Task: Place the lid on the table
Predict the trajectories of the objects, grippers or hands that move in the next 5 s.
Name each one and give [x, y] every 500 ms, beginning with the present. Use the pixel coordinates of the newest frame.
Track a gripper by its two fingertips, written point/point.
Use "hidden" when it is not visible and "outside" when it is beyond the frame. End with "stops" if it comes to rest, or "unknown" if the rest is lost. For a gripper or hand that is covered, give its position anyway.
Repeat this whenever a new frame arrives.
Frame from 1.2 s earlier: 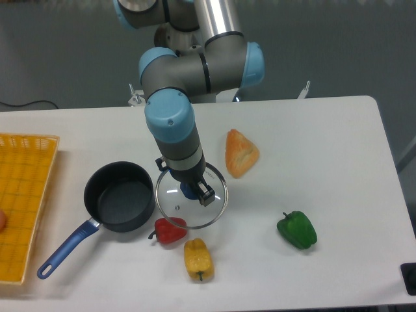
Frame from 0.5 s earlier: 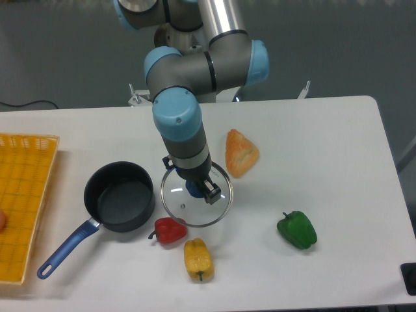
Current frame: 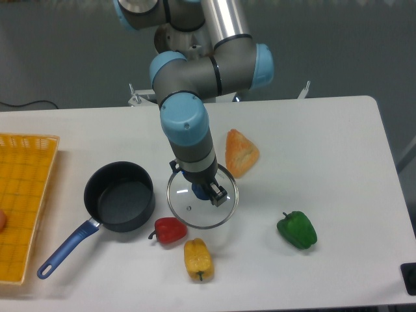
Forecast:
glass lid with blue knob: [202, 195] [212, 200] [223, 201] [231, 204] [233, 206] [231, 208] [230, 210] [229, 212] [228, 215] [228, 218] [229, 219]
gripper: [214, 201]/[200, 185] [224, 208]/[210, 192] [234, 208]/[220, 192] [244, 211]/[230, 196] [245, 214]/[230, 198] [242, 215]/[228, 200] [242, 218]/[228, 203] [241, 219]/[226, 204] [240, 221]/[224, 205] stops

